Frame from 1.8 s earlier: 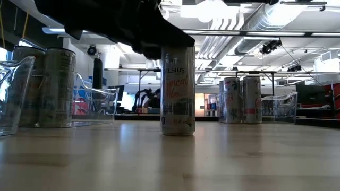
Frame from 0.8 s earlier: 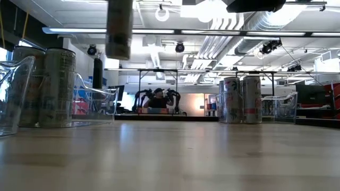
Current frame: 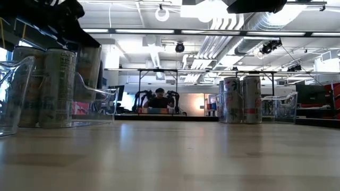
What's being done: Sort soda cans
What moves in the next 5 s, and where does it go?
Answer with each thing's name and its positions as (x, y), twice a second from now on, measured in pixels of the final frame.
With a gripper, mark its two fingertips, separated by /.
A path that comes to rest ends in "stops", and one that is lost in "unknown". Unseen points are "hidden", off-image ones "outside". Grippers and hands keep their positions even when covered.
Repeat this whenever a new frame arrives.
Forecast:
Celsius Tropical Vibe can: (88, 73) (83, 84) (83, 86) (82, 88) (80, 91) (79, 91) (79, 91) (80, 91) (101, 91) (129, 91) (139, 92)
Celsius Tropical Vibe can: (57, 88) (57, 88) (57, 88) (56, 88) (54, 88) (53, 87) (53, 87) (54, 87) (75, 88) (99, 89) (110, 90)
Celsius Tropical Vibe can: (27, 86) (27, 86) (27, 86) (26, 86) (25, 86) (25, 86) (25, 86) (25, 86) (57, 89) (88, 91) (101, 92)
clear plastic bin: (62, 99) (62, 99) (62, 99) (61, 99) (61, 99) (61, 99) (61, 99) (61, 99) (91, 100) (122, 101) (135, 101)
robot's left gripper: (101, 51)/(100, 46) (94, 63)/(95, 57) (95, 65)/(97, 60) (94, 69)/(97, 64) (95, 62)/(98, 55) (103, 27)/(105, 18) (97, 19)/(102, 12) (83, 25)/(87, 15) (82, 26)/(86, 16) stops
robot's right gripper: outside/(227, 11) outside/(227, 11) outside/(227, 11) outside/(227, 12) outside/(227, 12) outside/(197, 5) (86, 19)/(97, 36) (48, 63)/(63, 63) (61, 82)/(66, 82) (88, 88)/(88, 88) (97, 91)/(97, 91)

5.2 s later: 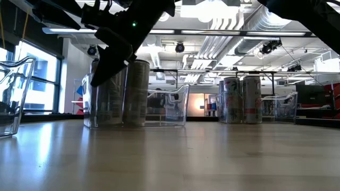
Celsius Tropical Vibe can: (136, 93) (135, 93) (136, 93) (136, 93) (136, 93) (138, 94) (138, 94) (136, 94) (149, 95) (152, 95) (155, 95)
Celsius Tropical Vibe can: (110, 90) (110, 90) (111, 90) (111, 90) (111, 90) (117, 91) (117, 91) (115, 91) (131, 92) (135, 93) (138, 93)
Celsius Tropical Vibe can: (101, 92) (100, 92) (100, 92) (100, 92) (100, 92) (101, 92) (101, 92) (100, 93) (115, 94) (118, 94) (121, 94)
clear plastic bin: (135, 101) (135, 101) (135, 101) (135, 101) (135, 101) (134, 102) (132, 102) (133, 102) (145, 103) (147, 103) (149, 103)
robot's left gripper: (81, 28)/(86, 17) (81, 28)/(86, 17) (81, 31)/(86, 22) (77, 40)/(80, 34) (73, 46)/(72, 34) (68, 51)/(63, 38) (63, 84)/(66, 79) (87, 96)/(92, 92) (107, 102)/(117, 99) (113, 109)/(122, 107) (88, 98)/(93, 95)
robot's right gripper: (95, 91)/(96, 91) (94, 86)/(98, 84) (130, 58)/(130, 58) (200, 93)/(197, 91) (182, 110)/(183, 110) (184, 106)/(185, 106) (184, 97)/(184, 97) (187, 104)/(187, 104) (196, 92)/(197, 92) (209, 95)/(209, 95) (200, 119)/(200, 119)

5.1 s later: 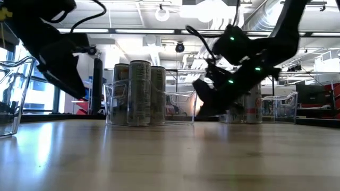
Celsius Tropical Vibe can: (156, 95) (144, 96) (139, 97) (141, 97) hidden hidden hidden hidden hidden hidden hidden
Celsius Tropical Vibe can: (139, 93) (133, 94) (132, 95) (138, 96) (144, 97) (147, 98) stops
Celsius Tropical Vibe can: (122, 94) (111, 94) (110, 94) (117, 95) (124, 97) (127, 97) stops
clear plastic bin: (150, 103) (131, 103) (125, 104) (130, 105) (134, 105) (137, 105) stops
robot's left gripper: (81, 98)/(86, 96) (84, 104)/(90, 102) (101, 103)/(109, 101) (117, 101)/(128, 98) (127, 101)/(138, 97) (131, 98)/(141, 95) (134, 80)/(142, 74) (135, 75)/(140, 69) (133, 78)/(139, 72) stops
robot's right gripper: (198, 119)/(198, 119) (170, 109)/(170, 109) (160, 103)/(160, 103) (169, 77)/(170, 77) (214, 73)/(214, 73) (260, 60)/(260, 61) (309, 89)/(308, 89) (229, 94)/(230, 93) (224, 91)/(228, 85) (228, 101)/(230, 97) (228, 100)/(229, 96)

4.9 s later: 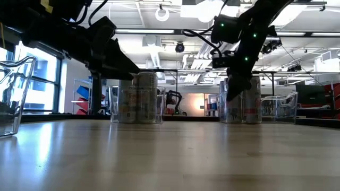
clear plastic bin: (258, 108) (258, 108) (258, 108) (258, 108) (258, 108) (258, 108) (256, 108) (247, 107) (240, 106) stops
Celsius Peach Vibe can: (232, 100) (232, 100) (232, 100) (232, 100) (232, 100) (232, 100) (231, 100) (223, 97) (217, 95) stops
Celsius Peach Vibe can: (252, 100) (252, 100) (252, 100) (252, 100) (252, 100) (252, 100) (251, 100) (246, 97) (242, 95) stops
Celsius Peach Vibe can: (226, 101) (226, 101) (226, 101) (226, 101) (226, 101) (226, 101) (225, 101) (213, 99) (203, 97) stops
robot's right gripper: (228, 101)/(228, 98) (220, 91)/(220, 88) (223, 93)/(226, 88) (224, 96)/(225, 93) (228, 91)/(228, 86) (228, 96)/(228, 94) (228, 96)/(228, 94) (225, 94)/(224, 93) (221, 88)/(219, 88) (222, 80)/(217, 79) (252, 38)/(245, 42)

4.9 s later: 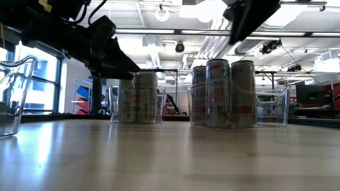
clear plastic bin: (239, 105) (239, 105) (238, 105) (222, 105) (206, 106) (195, 106) (195, 106) (195, 106) (194, 106) (190, 106) (189, 106)
Celsius Peach Vibe can: (218, 93) (218, 93) (218, 93) (213, 93) (208, 94) (200, 95) stops
Celsius Peach Vibe can: (244, 94) (244, 94) (244, 94) (234, 95) (223, 96) (212, 97) (212, 97) (212, 97) (211, 97) (206, 98) (202, 98)
Celsius Peach Vibe can: (201, 96) (201, 96) (201, 96) (192, 96) (185, 95) (176, 95) (176, 95) (176, 95) (176, 95) (174, 95) (173, 95)
robot's right gripper: (234, 44)/(226, 47) (314, 77)/(313, 77) (297, 118)/(297, 118) (265, 116)/(265, 116) (243, 113)/(243, 113) (238, 109)/(238, 109) (246, 107)/(246, 107) (229, 102)/(229, 102) (224, 107)/(224, 107) (218, 107)/(218, 107) (232, 97)/(232, 97)

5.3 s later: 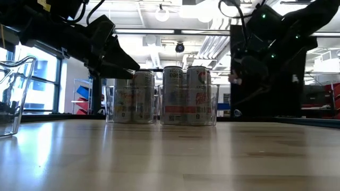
Celsius Tropical Vibe can: (146, 99) (146, 99) (145, 99) (141, 99) (137, 99) stops
Celsius Tropical Vibe can: (142, 97) (142, 97) (141, 97) (137, 97) (133, 97) stops
Celsius Tropical Vibe can: (123, 97) (123, 97) (122, 96) (118, 96) (114, 96) stops
clear plastic bin: (131, 105) (131, 105) (130, 105) (126, 105) (122, 105) stops
clear plastic bin: (189, 106) (189, 106) (187, 106) (183, 106) (178, 106) stops
Celsius Peach Vibe can: (197, 95) (197, 95) (195, 96) (191, 96) (187, 97) stops
Celsius Peach Vibe can: (202, 98) (202, 98) (200, 98) (195, 98) (191, 98) stops
Celsius Peach Vibe can: (173, 95) (173, 95) (171, 95) (168, 96) (164, 96) stops
clear plastic bin: (12, 97) (12, 97) (12, 97) (12, 97) (12, 97) (12, 97) (12, 97) (13, 97) (21, 96) (34, 94) (47, 93)
robot's left gripper: (133, 76)/(140, 69) (133, 76)/(140, 69) (134, 75)/(140, 67) (135, 73)/(141, 64) (135, 73)/(141, 64) (134, 47)/(138, 41) (57, 34)/(35, 23) outside outside (28, 76)/(27, 76) (77, 71)/(77, 71)
robot's right gripper: (235, 104)/(235, 104) (218, 111)/(218, 111) (215, 109)/(215, 109) (211, 106)/(211, 106) (203, 108)/(203, 108) (222, 89)/(222, 89) (226, 73)/(226, 73) (234, 79)/(234, 79) stops

